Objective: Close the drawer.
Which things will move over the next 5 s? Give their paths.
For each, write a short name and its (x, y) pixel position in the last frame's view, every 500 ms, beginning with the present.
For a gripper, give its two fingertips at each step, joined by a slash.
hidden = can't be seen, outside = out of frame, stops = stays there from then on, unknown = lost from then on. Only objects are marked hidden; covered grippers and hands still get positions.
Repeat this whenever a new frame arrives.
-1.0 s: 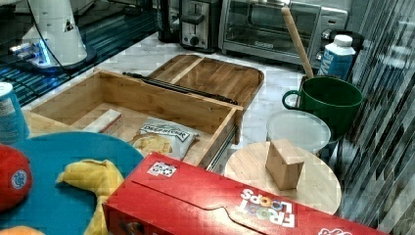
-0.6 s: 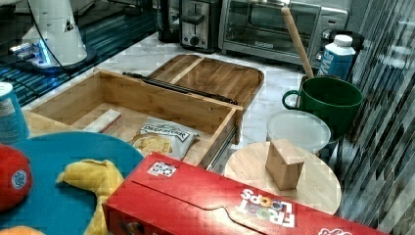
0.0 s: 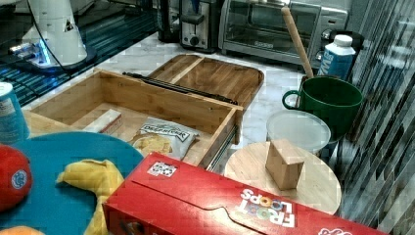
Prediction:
wooden drawer with black handle: (137, 122) (137, 122) (137, 122) (137, 122) (137, 122) (137, 122) (132, 127) (118, 140) (104, 152) (94, 162) (86, 169)
black robot gripper: (195, 12)/(197, 10) (194, 20)/(197, 18) (198, 37)/(200, 35) (203, 57)/(205, 55) (193, 70)/(195, 68) (179, 82)/(181, 80) (166, 94)/(169, 92) (155, 108)/(158, 106) (144, 122)/(147, 119) (135, 131)/(138, 129) (126, 138)/(130, 136)

